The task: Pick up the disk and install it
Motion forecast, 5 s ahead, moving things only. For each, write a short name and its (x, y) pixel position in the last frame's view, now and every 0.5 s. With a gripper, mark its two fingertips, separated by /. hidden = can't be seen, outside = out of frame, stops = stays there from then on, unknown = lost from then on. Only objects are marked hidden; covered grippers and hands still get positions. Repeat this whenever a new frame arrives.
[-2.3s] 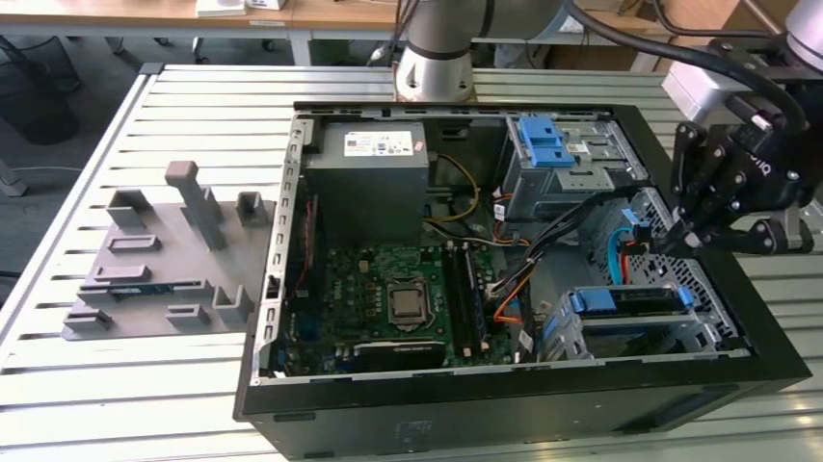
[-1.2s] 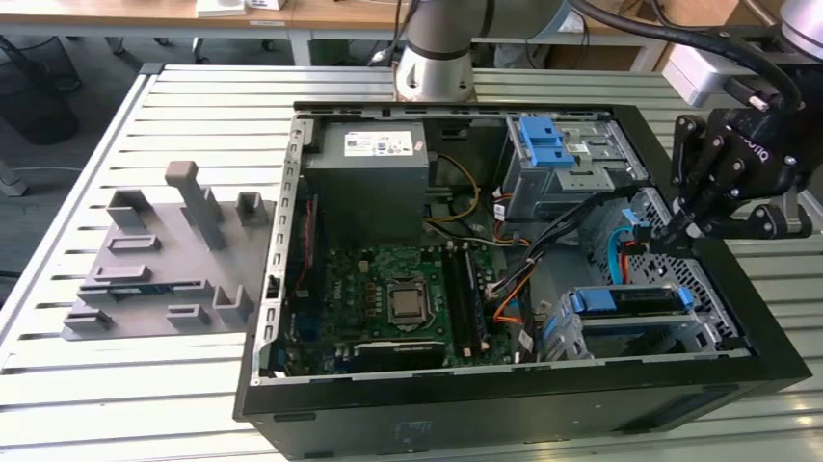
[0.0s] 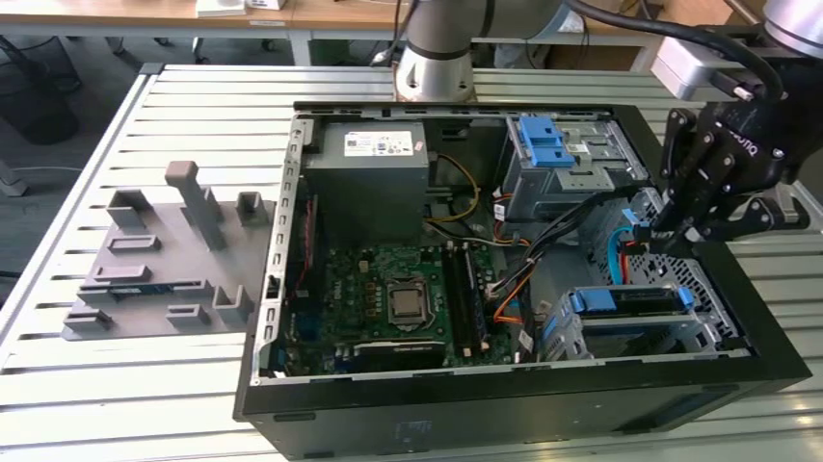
gripper: (665, 229)/(677, 247) (663, 234)/(675, 252) (659, 235)/(671, 252) (659, 238)/(670, 255) (663, 244)/(667, 250) (659, 237)/(662, 243) (659, 240)/(662, 246) (660, 249)/(664, 255) (656, 256)/(660, 262) (653, 257)/(657, 263) (656, 265)/(660, 271)

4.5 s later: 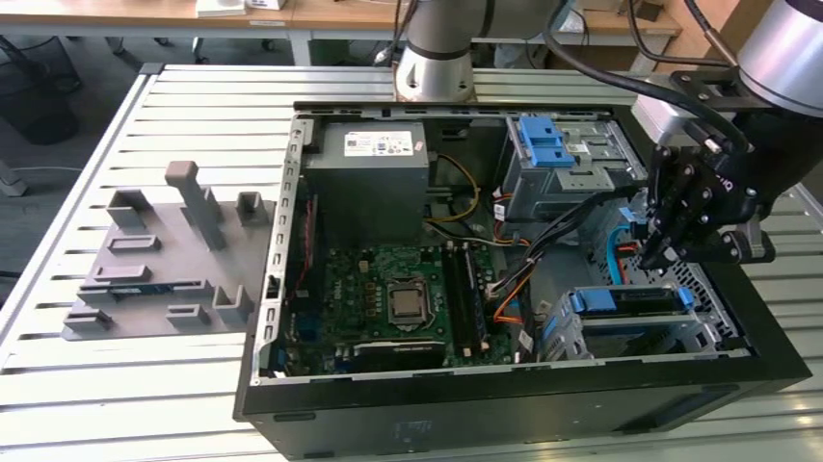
gripper: (653, 257)/(657, 263) (656, 265)/(660, 271) (658, 269)/(661, 275) (657, 269)/(661, 275) (657, 270)/(661, 276) (659, 275)/(662, 282) (658, 280)/(662, 286) stops

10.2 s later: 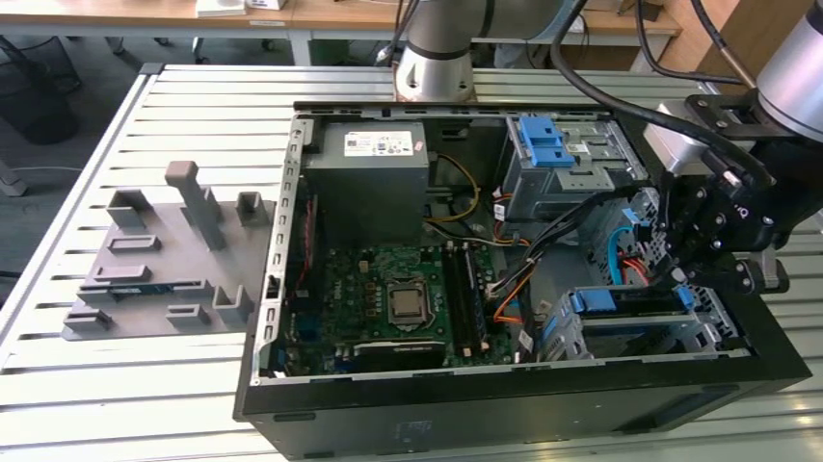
gripper: (664, 281)/(664, 282) (664, 281)/(664, 282) (664, 281)/(664, 282) (664, 281)/(664, 282) (663, 281)/(663, 282) (656, 282)/(656, 282) (650, 282)/(650, 283) (648, 280)/(648, 281) (653, 272)/(653, 273) (649, 266)/(650, 267) (653, 258)/(654, 259)

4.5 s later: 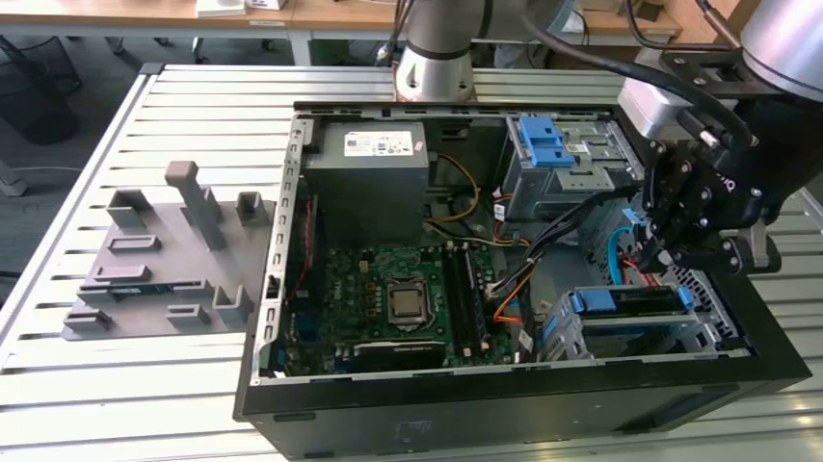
gripper: (649, 266)/(650, 267) (653, 258)/(654, 259) (654, 250)/(654, 250) (649, 239)/(649, 240) (648, 229)/(648, 230) (645, 224)/(645, 225) (642, 221)/(643, 221) (638, 218)/(645, 230) (636, 219)/(643, 231) (636, 224)/(643, 236) (636, 232)/(644, 243)

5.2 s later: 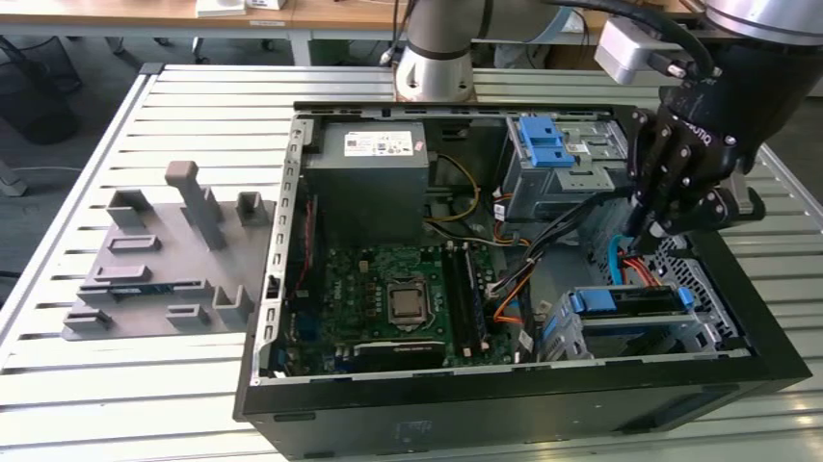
gripper: (636, 235)/(644, 246) (634, 240)/(641, 252) (632, 240)/(635, 245) (625, 230)/(628, 236) (624, 236)/(626, 241) (622, 247)/(625, 252) (624, 262)/(626, 267) (623, 264)/(626, 270) (625, 270)/(627, 275) (628, 280)/(631, 286) (632, 281)/(635, 287)

